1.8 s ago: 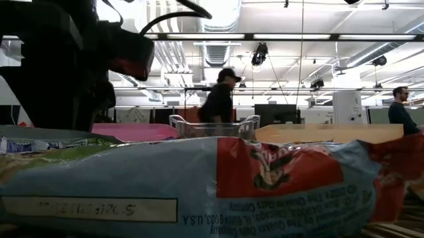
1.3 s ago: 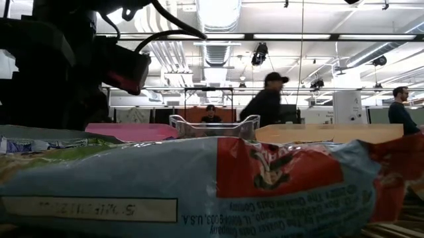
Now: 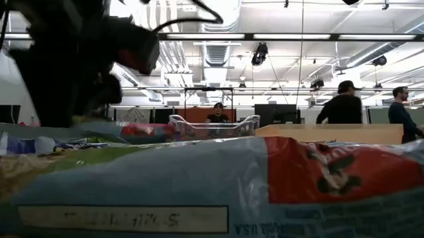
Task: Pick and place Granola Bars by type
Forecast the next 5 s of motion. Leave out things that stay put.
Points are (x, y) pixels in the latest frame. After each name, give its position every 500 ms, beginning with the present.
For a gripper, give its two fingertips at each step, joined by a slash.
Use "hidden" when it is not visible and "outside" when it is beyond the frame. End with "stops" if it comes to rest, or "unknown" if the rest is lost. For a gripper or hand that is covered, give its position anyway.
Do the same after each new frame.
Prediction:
blue and red granola bar: (123, 131) (136, 65) (176, 40) (147, 64) (118, 89) hidden hidden hidden hidden hidden hidden
robot's left gripper: (61, 141)/(55, 138) (99, 70)/(94, 63) (149, 48)/(149, 44) (136, 62)/(138, 60) (98, 90)/(103, 90) (84, 116)/(90, 116) (71, 124)/(78, 124) (64, 126)/(77, 127) (67, 124)/(80, 125) (85, 118)/(85, 118) (119, 84)/(119, 84)

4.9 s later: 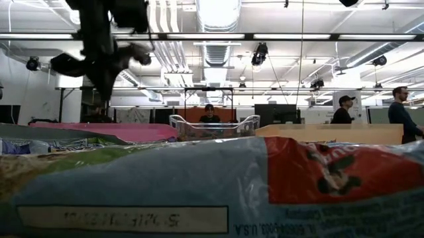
robot's left gripper: (109, 96)/(109, 96) (146, 29)/(146, 29) outside outside outside outside outside outside outside stops
robot's right gripper: outside outside outside outside outside outside outside (343, 1)/(325, 18) (319, 62)/(298, 75) (312, 116)/(292, 121) (300, 124)/(283, 128)

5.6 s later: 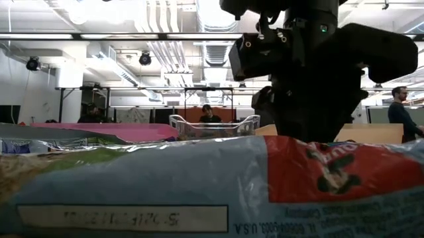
blue and tan granola bar: hidden hidden (275, 114) (274, 13) (282, 29) (293, 47) (323, 72) (343, 102) (345, 116) (343, 118) hidden
robot's right gripper: (310, 168)/(291, 165) (301, 167)/(292, 166) (296, 127)/(294, 128) (284, 18)/(283, 21) (280, 8)/(280, 11) (296, 52)/(297, 53) (326, 80)/(328, 81) (351, 108)/(354, 108) (347, 123)/(350, 123) (345, 123)/(347, 123) (341, 124)/(349, 126)

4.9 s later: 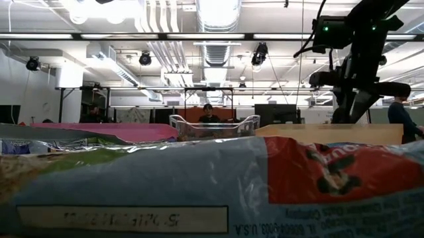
robot's left gripper: outside outside outside outside outside outside outside outside (155, 43)/(147, 25) (142, 96)/(132, 89) (128, 122)/(116, 122)
robot's right gripper: (343, 125)/(350, 126) (326, 119)/(330, 121) (298, 96)/(298, 96) (292, 21)/(292, 21) outside outside outside outside outside outside (316, 2)/(316, 2)

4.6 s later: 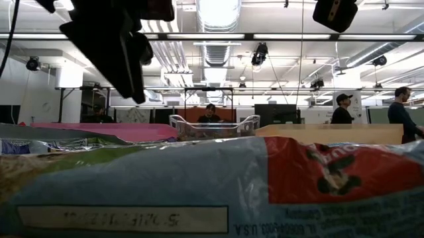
gold granola bar: hidden hidden hidden hidden hidden hidden hidden (129, 147) (152, 112) (182, 70) (214, 31)
robot's left gripper: (138, 102)/(127, 97) (128, 125)/(115, 126) (123, 140)/(109, 144) (125, 141)/(112, 146) (122, 149)/(109, 153) (112, 154)/(104, 156) (109, 155)/(106, 155) (110, 148)/(108, 148) (124, 117)/(123, 116) (175, 59)/(175, 56) (205, 37)/(206, 34)
robot's right gripper: outside (316, 2)/(316, 2) (318, 5)/(318, 5) (318, 5)/(318, 5) (318, 5)/(318, 5) (318, 5)/(318, 5) (318, 5)/(318, 5) (318, 5)/(318, 5) (319, 7)/(319, 7) outside outside

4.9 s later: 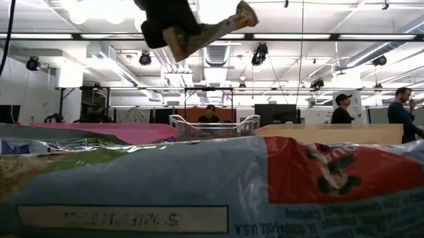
gold granola bar: (209, 33) (234, 25) (250, 16) (270, 32) (279, 58) (279, 79) (277, 97) (275, 104) (278, 105) (280, 107) hidden
robot's left gripper: (199, 37)/(199, 34) (233, 27)/(234, 25) (249, 15)/(250, 13) (271, 30)/(273, 28) (284, 69)/(286, 67) (283, 88)/(284, 85) (279, 92)/(280, 90) (273, 105)/(274, 103) (276, 102)/(281, 95) (282, 100)/(288, 92) (280, 103)/(285, 94)

